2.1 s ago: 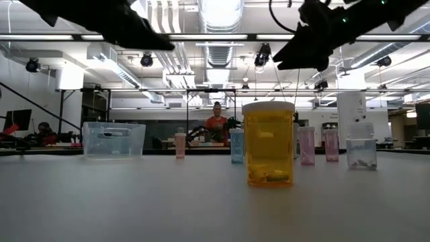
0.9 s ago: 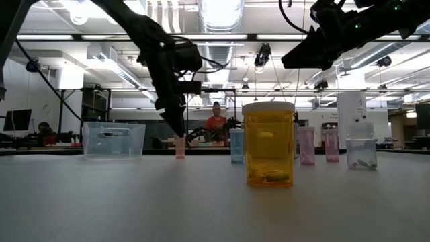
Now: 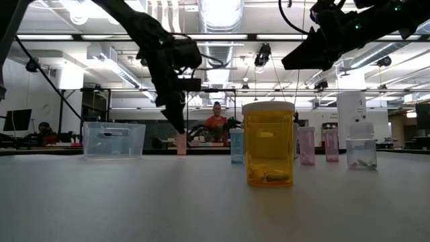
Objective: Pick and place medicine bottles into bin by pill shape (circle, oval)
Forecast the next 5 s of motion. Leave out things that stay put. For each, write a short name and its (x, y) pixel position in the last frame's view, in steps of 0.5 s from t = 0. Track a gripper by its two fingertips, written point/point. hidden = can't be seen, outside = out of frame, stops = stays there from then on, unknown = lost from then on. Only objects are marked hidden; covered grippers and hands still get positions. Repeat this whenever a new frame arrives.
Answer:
small peach pill bottle: (181, 142) (160, 98) (132, 117) (122, 136) (123, 145) stops
robot's left gripper: (182, 131)/(181, 132) (158, 90)/(158, 90) (123, 106)/(123, 107) (123, 127)/(124, 128) (121, 135)/(122, 136) (121, 134)/(122, 136) (118, 124)/(120, 125) (147, 94)/(150, 93) (199, 68)/(201, 63) (227, 93)/(229, 90) (241, 120)/(244, 119)

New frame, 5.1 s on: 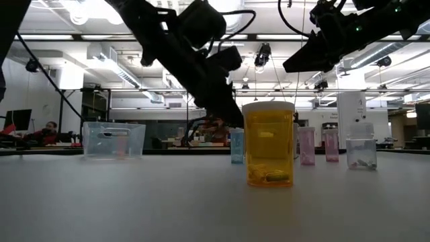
small blue pill bottle: (237, 146) (230, 155) (230, 157) (229, 157) (223, 148) (222, 97) (221, 45) (220, 15) (217, 15) stops
robot's left gripper: (240, 126)/(244, 126) (236, 133)/(240, 136) (224, 143)/(236, 138) (226, 152)/(238, 150) (223, 162)/(235, 162) (225, 159)/(229, 159) (242, 57)/(244, 53) (224, 6)/outside (223, 11)/(223, 5) stops
robot's right gripper: (282, 62)/(284, 66) (282, 62)/(284, 66) (282, 62)/(284, 66) (282, 62)/(284, 66) (282, 62)/(284, 66) (282, 62)/(284, 66) (279, 44)/(277, 50) (246, 27)/(244, 36) (209, 14)/(209, 23) (207, 14)/(208, 21) (208, 16)/(208, 19)

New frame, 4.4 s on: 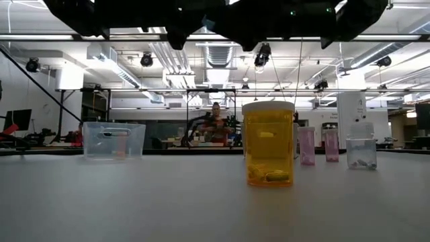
small blue pill bottle: (216, 15) (215, 15) (215, 16) (215, 18) (217, 23) (225, 55) (230, 74) (231, 76) (231, 76) (232, 77) (220, 79)
robot's left gripper: (223, 11)/(223, 5) (223, 12)/(224, 5) (223, 12)/(224, 6) (223, 14)/(224, 8) (222, 27)/(223, 11) (209, 43)/(208, 31) (228, 56)/(231, 46) (230, 65)/(235, 57) (232, 67)/(237, 59) (233, 65)/(237, 60) (233, 66)/(235, 63)
robot's right gripper: (208, 14)/(208, 22) (208, 15)/(208, 20) (207, 18)/(208, 21) (207, 20)/(208, 23) (208, 26)/(208, 30) (221, 74)/(221, 77) (225, 85)/(226, 86) stops

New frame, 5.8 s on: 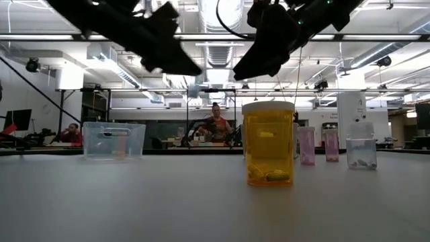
small blue pill bottle: (196, 83) (133, 93) (121, 93) (107, 110) (103, 127) (103, 136) (104, 142) (104, 144) stops
robot's left gripper: (197, 74)/(200, 72) (133, 83)/(138, 83) (121, 85)/(125, 84) (102, 105)/(107, 105) (103, 116)/(109, 117) (103, 125)/(109, 127) (106, 130)/(112, 131) (105, 130)/(113, 132) (104, 130)/(114, 133) (106, 118)/(115, 121) (129, 87)/(136, 86)
robot's right gripper: (230, 70)/(231, 76) (230, 71)/(231, 77) (230, 71)/(231, 77) (230, 71)/(231, 76) (230, 71)/(231, 77) (230, 71)/(231, 77) (230, 71)/(231, 77) (230, 71)/(231, 77) (230, 71)/(231, 77) (230, 71)/(231, 77) (254, 87)/(259, 98)

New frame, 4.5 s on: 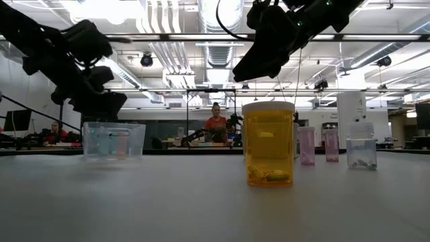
clear square pill bottle: (361, 147) (361, 147) (361, 147) (361, 147) (361, 147) (361, 146) (360, 145) (361, 147) (361, 144) (338, 114) (295, 90)
robot's left gripper: (106, 118)/(115, 121) (129, 87)/(136, 86) (152, 56)/(154, 49) (155, 60)/(156, 54) stops
robot's right gripper: (230, 71)/(231, 77) (254, 87)/(259, 98) (293, 87)/(298, 95) (322, 87)/(330, 97) (343, 117)/(351, 123) (350, 133)/(357, 136) (346, 129)/(353, 132) (351, 136)/(357, 137) (354, 148)/(358, 147) (343, 110)/(346, 112) (280, 81)/(284, 85)

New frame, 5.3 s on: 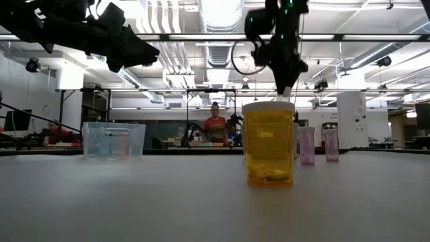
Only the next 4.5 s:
robot's left gripper: (157, 60)/(159, 54) (157, 60)/(159, 54) (157, 60)/(159, 54) (157, 60)/(159, 54) (157, 60)/(159, 54) (157, 60)/(159, 54) (158, 57)/(159, 50) (158, 51)/(158, 42) (171, 26)/(169, 13) (188, 32)/(188, 19)
robot's right gripper: (277, 97)/(281, 99) (280, 128)/(284, 128) (279, 133)/(283, 132) (280, 136)/(284, 135) (279, 136)/(284, 134) (268, 104)/(274, 104) (256, 64)/(260, 68) (256, 35)/(255, 44) (260, 31)/(250, 46) (263, 58)/(253, 73)

